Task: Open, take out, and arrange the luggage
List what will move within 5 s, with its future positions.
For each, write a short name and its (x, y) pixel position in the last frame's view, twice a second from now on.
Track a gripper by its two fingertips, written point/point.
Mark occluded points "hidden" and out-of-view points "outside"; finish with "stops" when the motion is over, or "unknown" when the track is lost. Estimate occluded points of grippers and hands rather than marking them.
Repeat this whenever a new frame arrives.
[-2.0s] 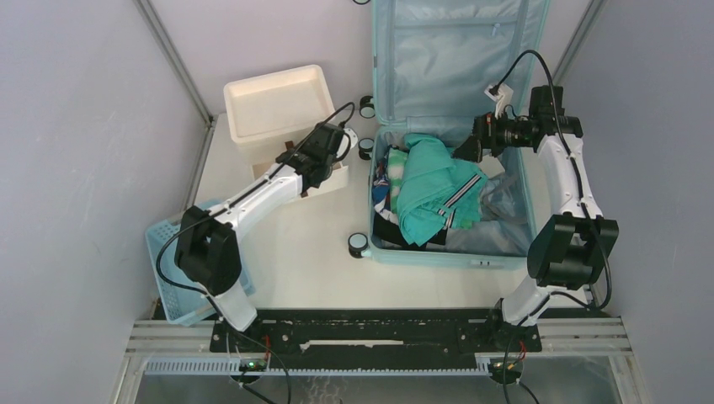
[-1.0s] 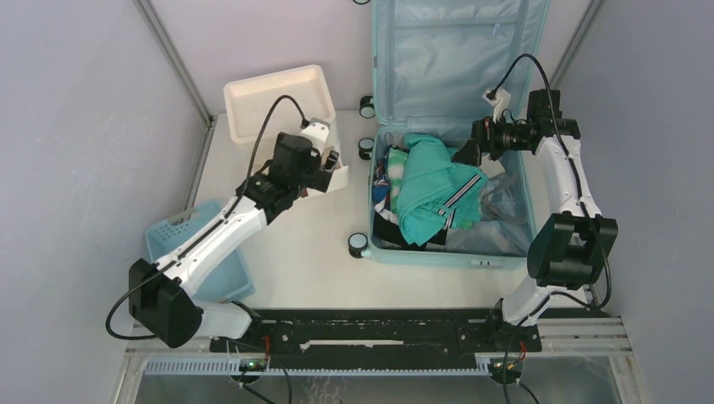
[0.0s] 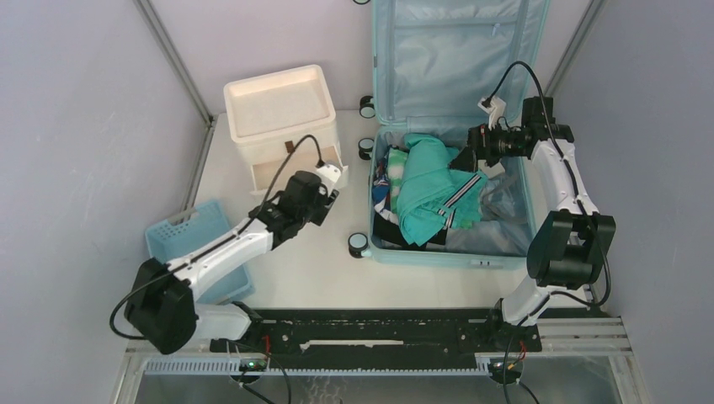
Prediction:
white drawer with brown tab: (299, 175) (299, 175) (298, 174) (297, 169) (295, 165) stops
robot's left gripper: (306, 197)/(322, 207) (309, 203)/(309, 203) (308, 203)/(308, 203) (309, 194)/(311, 199) (301, 194)/(301, 194) (297, 181)/(301, 186) (290, 171)/(302, 184) (292, 174)/(307, 184) (295, 177)/(305, 180) (306, 191)/(318, 192) (286, 175)/(307, 173)
robot's right gripper: (449, 165)/(465, 157) (449, 166)/(465, 157) (450, 166)/(465, 157) (451, 165)/(467, 157) (452, 165)/(468, 157) (452, 165)/(468, 157) (452, 166)/(468, 158) (453, 167)/(468, 158) (453, 168)/(469, 160) (454, 168)/(470, 159) (413, 148)/(417, 118)

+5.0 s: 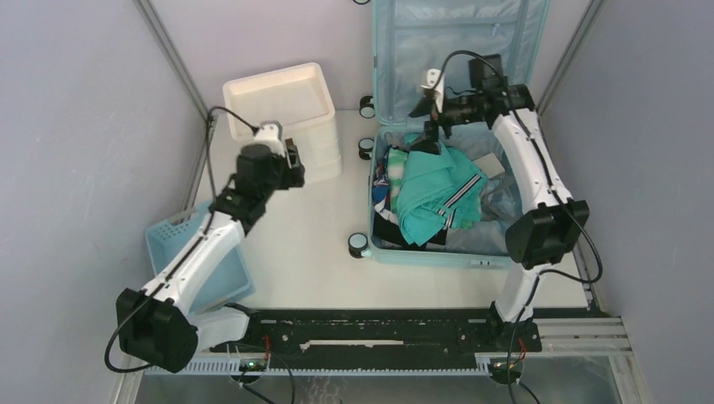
white drawer cabinet: (282, 126) (282, 126) (282, 126) (281, 128) (278, 132) (274, 137) (269, 142) (266, 146) stops
white drawer with brown tab: (295, 161) (295, 161) (295, 161) (297, 162) (297, 164) (297, 167) (294, 173) (293, 178) stops
white drawer with brown tab: (299, 179) (299, 179) (299, 179) (303, 179) (303, 181) (302, 184) (299, 189) (298, 193) (297, 194) (299, 196) (304, 200)
robot's left gripper: (282, 169)/(303, 168) (283, 129)/(297, 145) (279, 129)/(285, 137) (285, 131)/(285, 131) (285, 134)/(285, 134) (284, 136)/(284, 136) (280, 143)/(280, 143) (279, 148)/(279, 148) stops
robot's right gripper: (407, 147)/(410, 117) (372, 171)/(370, 145) (361, 192)/(359, 170) (338, 192)/(341, 175) (310, 182)/(318, 167) (299, 196)/(311, 185) (294, 193)/(308, 187) (296, 198)/(306, 194) (297, 195)/(297, 195) (304, 201)/(304, 201) (325, 216)/(325, 216)

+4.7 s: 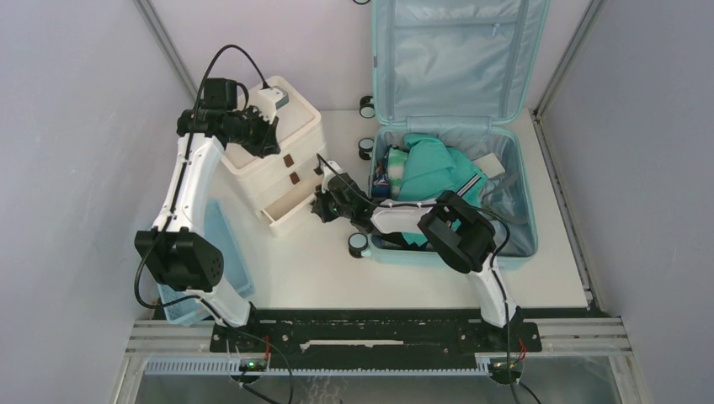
robot's left gripper: (277, 149)/(277, 149) (274, 144)/(280, 147) (245, 110)/(270, 116) (244, 133)/(273, 133) (262, 145)/(282, 139) (293, 146)/(310, 142) (296, 149)/(313, 145) (298, 151)/(316, 146) (301, 151)/(318, 146) (304, 151)/(321, 146) (310, 154)/(327, 149)
robot's right gripper: (315, 209)/(315, 209) (321, 226)/(334, 217) (315, 239)/(323, 217) (371, 187)/(371, 163) (458, 161)/(471, 147) (488, 165)/(508, 156) (479, 169)/(501, 156) (478, 173)/(500, 160) (479, 174)/(501, 160) (478, 175)/(500, 163) (480, 174)/(499, 167)

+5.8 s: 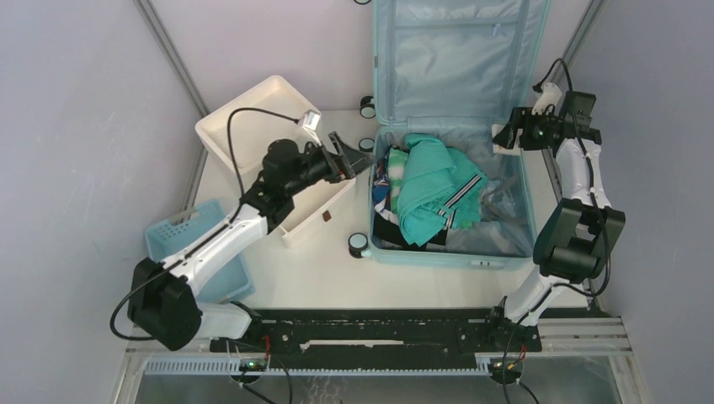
small white box: (505, 140) (456, 143) (422, 157) (403, 163) hidden hidden hidden hidden hidden hidden hidden
robot's left gripper: (359, 162)/(375, 158) (394, 139)/(406, 127) (409, 151)/(422, 141) (411, 155)/(412, 155) (346, 158)/(348, 159) (320, 176)/(321, 177) (314, 186)/(316, 188) (308, 190)/(316, 200) (325, 194)/(329, 197) (340, 211)/(340, 211) (316, 208)/(319, 210)
robot's right gripper: (495, 140)/(515, 139) (448, 146)/(459, 141) (418, 162)/(427, 152) (411, 162)/(422, 149) (419, 166)/(428, 152) (419, 172)/(427, 160) stops

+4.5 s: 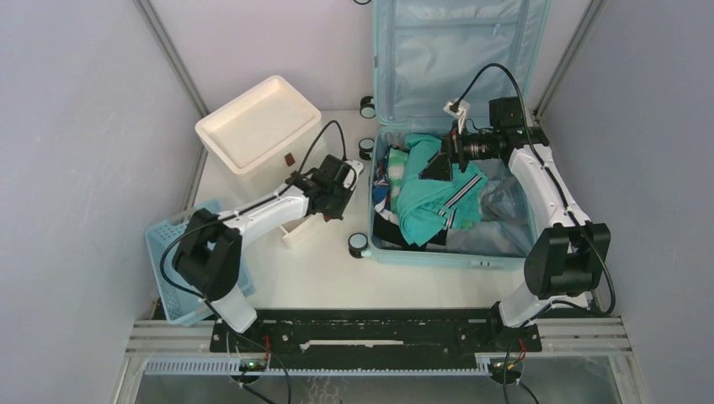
white drawer cabinet: (264, 147) (264, 147) (264, 147) (263, 146) (247, 133) (236, 125) stops
white drawer with brown tab: (292, 179) (292, 179) (292, 178) (291, 177) (274, 163) (262, 154) stops
white drawer with brown tab: (308, 203) (302, 199) (299, 196) (296, 193) (280, 179) (269, 170) stops
light blue plastic basket: (200, 263) (200, 263) (200, 263) (200, 263) (200, 263) (202, 263) (210, 263) (221, 260) (256, 239) (292, 218) (295, 217)
robot's left gripper: (338, 212)/(338, 212) (314, 206)/(317, 208) (297, 191)/(305, 197) (294, 182)/(295, 183) (269, 159)/(275, 161) (250, 189)/(269, 188) (222, 238)/(241, 219) (250, 231)/(250, 231) (306, 214)/(306, 214) (325, 197)/(333, 196) (320, 186)/(336, 184)
robot's right gripper: (420, 175)/(429, 162) (421, 176)/(430, 164) (422, 176)/(431, 163) (422, 176)/(431, 163) (423, 175)/(432, 163) (423, 175)/(433, 163) (422, 178)/(431, 165) (426, 177)/(436, 166) (428, 177)/(437, 165) (430, 176)/(440, 165) (444, 161)/(464, 153)

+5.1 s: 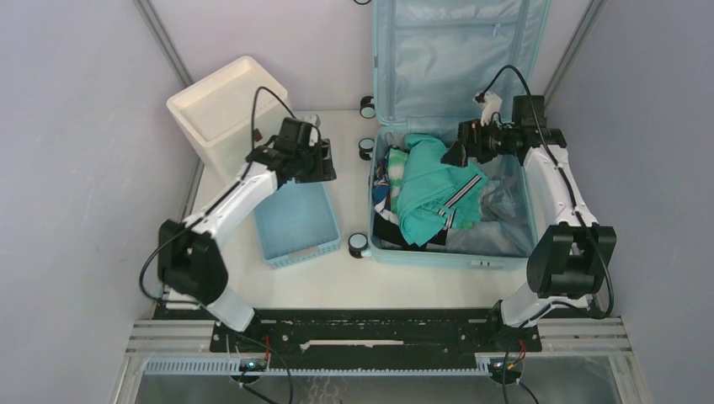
teal folded shirt: (437, 190) (435, 190) (428, 188) (422, 186) (421, 186) (419, 186) (398, 188) (348, 199) (303, 211) (299, 214) (297, 218)
robot's left gripper: (318, 178)/(335, 177) (337, 157)/(351, 151) (367, 162)/(380, 154) (380, 156)/(391, 147) (385, 151)/(397, 143) (396, 157)/(397, 157) (375, 162)/(375, 162) (314, 186)/(314, 186) (264, 200)/(264, 200) (257, 213)/(257, 213) (256, 223)/(256, 223)
robot's right gripper: (442, 160)/(461, 154) (421, 169)/(432, 166) (417, 164)/(417, 164) (392, 179)/(398, 175) (427, 162)/(434, 160) (437, 159)/(444, 157) (441, 158)/(449, 156) (441, 158)/(449, 156) (439, 159)/(447, 157) (399, 182)/(406, 174) (314, 198)/(314, 197)

